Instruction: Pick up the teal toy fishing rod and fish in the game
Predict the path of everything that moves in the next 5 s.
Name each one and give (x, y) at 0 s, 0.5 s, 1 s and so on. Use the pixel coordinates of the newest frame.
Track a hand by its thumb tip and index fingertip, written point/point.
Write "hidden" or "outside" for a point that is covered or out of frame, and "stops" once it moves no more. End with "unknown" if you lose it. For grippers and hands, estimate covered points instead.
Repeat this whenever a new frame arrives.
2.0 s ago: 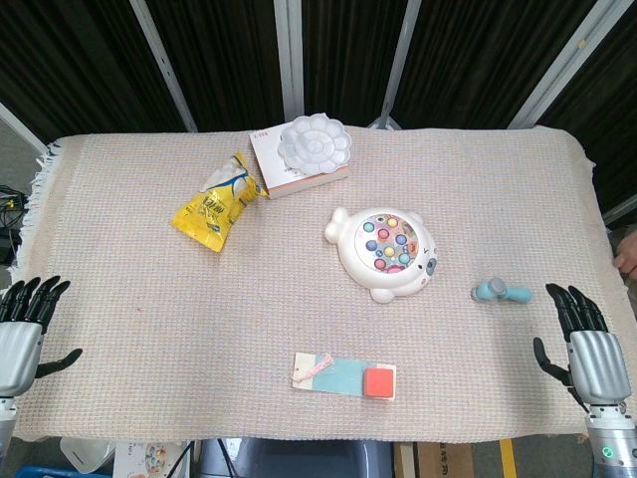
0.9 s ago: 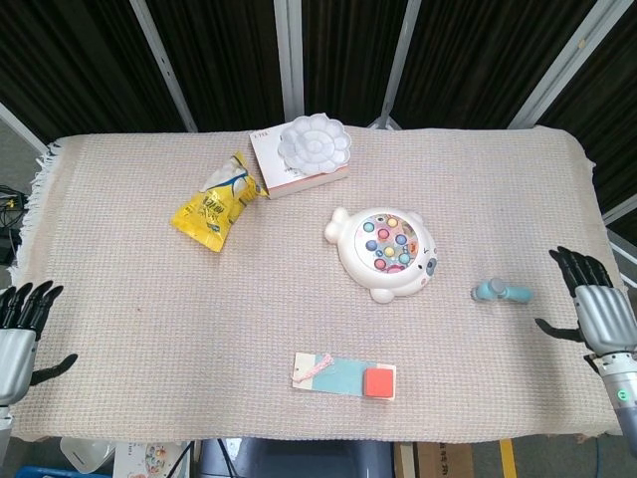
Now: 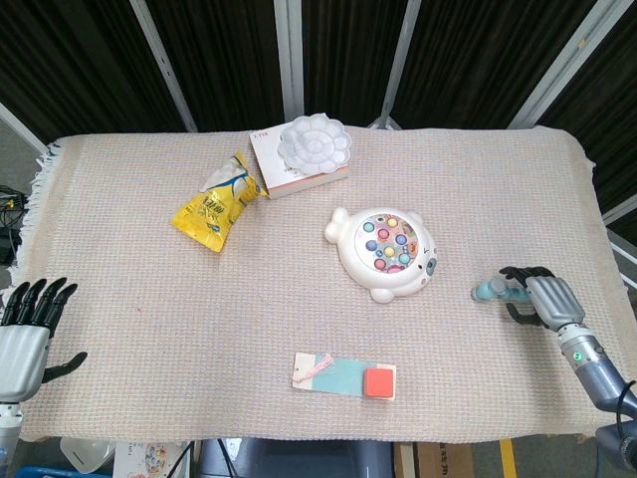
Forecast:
teal toy fishing rod: (501, 292) (501, 292) (501, 292) (503, 293) (501, 288) (479, 269) (448, 253) (432, 249) (429, 248) stops
left robot hand: (86, 354)/(77, 285) (88, 352)/(80, 284) (90, 353)/(82, 285) (91, 352)/(84, 284) (93, 351)/(87, 284) (98, 349)/(92, 281) stops
right robot hand: (508, 304)/(500, 271) (500, 303)/(491, 276) (502, 301)/(499, 277) (503, 299)/(501, 279) (500, 295)/(500, 276) (478, 276)/(476, 257) (448, 260)/(443, 241) (433, 255)/(427, 236) (431, 256)/(424, 237) stops

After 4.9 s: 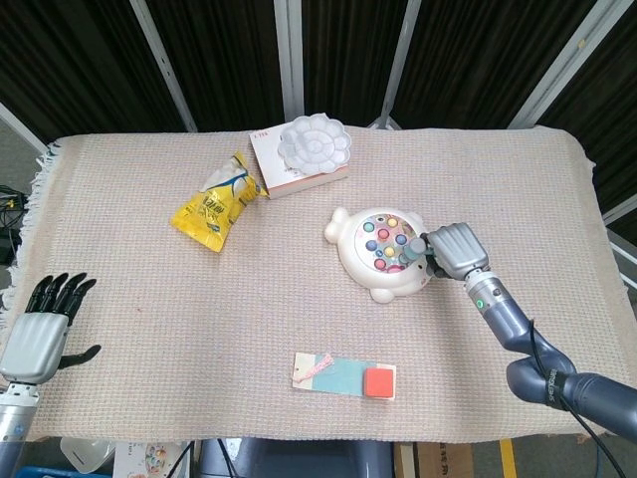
teal toy fishing rod: (427, 248) (417, 245) (410, 243) (409, 244) (443, 253) (474, 271) (483, 279) stops
right robot hand: (428, 256)/(422, 237) (419, 253)/(412, 235) (411, 251)/(404, 232) (410, 252)/(403, 233) (442, 260)/(436, 242) (469, 279)/(465, 261) (477, 286)/(474, 268) (480, 288)/(475, 270) (484, 289)/(472, 271) (482, 294)/(470, 256) (481, 289)/(468, 246)

